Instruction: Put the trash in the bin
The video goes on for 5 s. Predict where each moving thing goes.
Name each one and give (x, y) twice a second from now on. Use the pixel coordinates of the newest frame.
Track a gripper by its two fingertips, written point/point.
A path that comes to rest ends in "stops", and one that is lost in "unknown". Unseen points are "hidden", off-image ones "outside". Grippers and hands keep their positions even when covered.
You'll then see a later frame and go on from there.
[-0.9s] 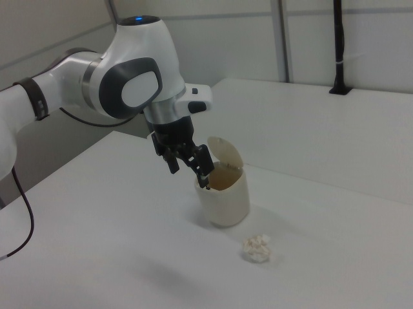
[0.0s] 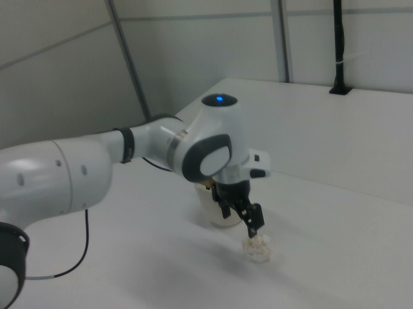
crumpled white paper ball: (257, 248) (259, 248) (261, 247) (263, 246) (241, 201) hidden hidden hidden hidden hidden hidden
gripper: (252, 235)/(228, 218) (267, 251)/(244, 233) (267, 258)/(246, 241) (267, 248)/(257, 241) (246, 197)/(238, 193) (229, 170)/(221, 168) (226, 171)/(209, 165) (227, 177)/(202, 168) (207, 173)/(181, 162) (207, 181)/(181, 167) (207, 179)/(180, 166)

